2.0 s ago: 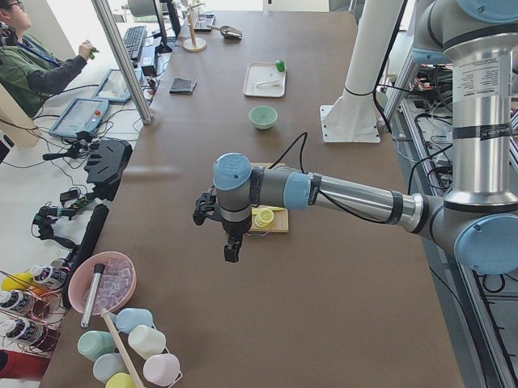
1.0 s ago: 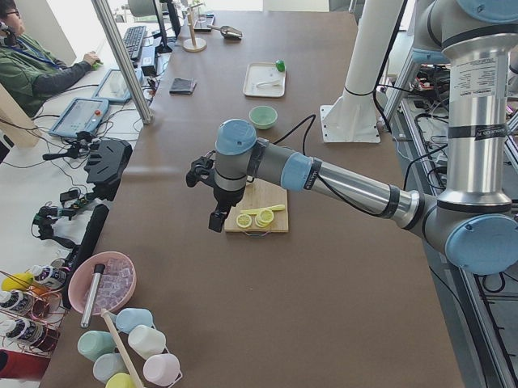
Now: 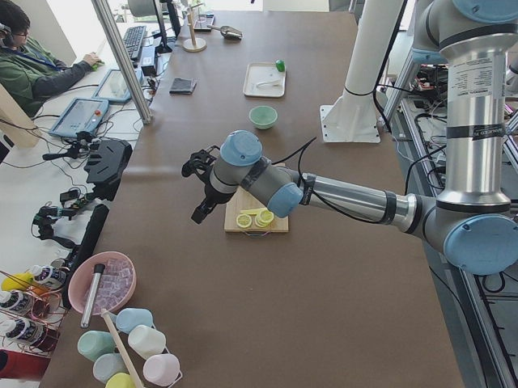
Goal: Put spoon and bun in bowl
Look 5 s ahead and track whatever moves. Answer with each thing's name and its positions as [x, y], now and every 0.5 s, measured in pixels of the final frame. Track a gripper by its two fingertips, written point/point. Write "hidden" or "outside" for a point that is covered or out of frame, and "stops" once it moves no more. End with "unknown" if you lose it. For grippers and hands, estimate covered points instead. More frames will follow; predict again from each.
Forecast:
white spoon: [269, 83] [269, 83] [269, 83] [269, 83] [269, 83] [269, 83] [268, 84] [268, 85] [266, 90] [262, 98] [257, 105]
robot's left gripper: [199, 220]/[218, 200] [203, 209]/[221, 191] stops
robot's right gripper: [250, 2]/outside [245, 28]/[243, 21] [250, 56]/[249, 48] [259, 74]/[257, 66] [265, 81]/[263, 75] [267, 84]/[265, 79] [266, 85]/[265, 82] [264, 85]/[264, 84] [261, 91]/[261, 90] [255, 101]/[256, 100] [250, 106]/[251, 106]

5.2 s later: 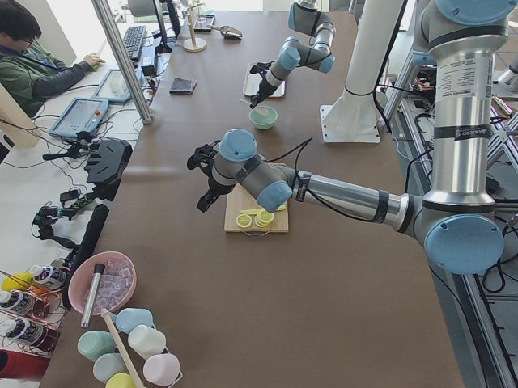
white round bun: hidden hidden hidden [245, 179] [245, 179] [245, 179] [245, 179] [245, 179] [251, 157] [258, 132] [263, 117]
robot's left gripper: [205, 208]/[223, 190] [205, 208]/[223, 190] [206, 203]/[222, 184] [216, 187]/[227, 168] [227, 178]/[237, 162] [237, 176]/[246, 162] [240, 182]/[247, 170] [242, 180]/[246, 174] [245, 157]/[245, 156] [252, 127]/[253, 126] [262, 114]/[263, 113]
robot's right gripper: [250, 107]/[251, 106] [249, 108]/[255, 105] [247, 98]/[256, 93] [241, 67]/[247, 58] [236, 38]/[237, 29] [240, 24]/[237, 15] [241, 21]/[238, 13] [241, 21]/[238, 13] [241, 21]/[238, 13] [242, 19]/[239, 11] [243, 14]/[239, 6]

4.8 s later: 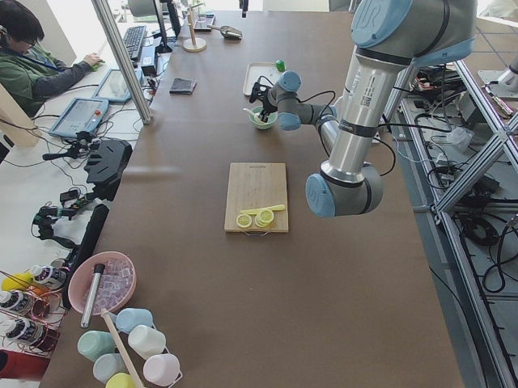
robot's left gripper: [260, 118]/[260, 117] [265, 113]/[265, 111] [265, 117]/[268, 105] [249, 131]/[257, 116] [214, 169]/[228, 155] [199, 214]/[218, 197] [217, 263]/[232, 239] [232, 272]/[244, 246] [232, 267]/[243, 241] stops
robot's right gripper: [243, 16]/[240, 8] [243, 14]/[239, 6] [244, 10]/[241, 2] [248, 2]/outside outside [264, 1]/outside [261, 1]/outside [261, 4]/outside [261, 5]/outside stops

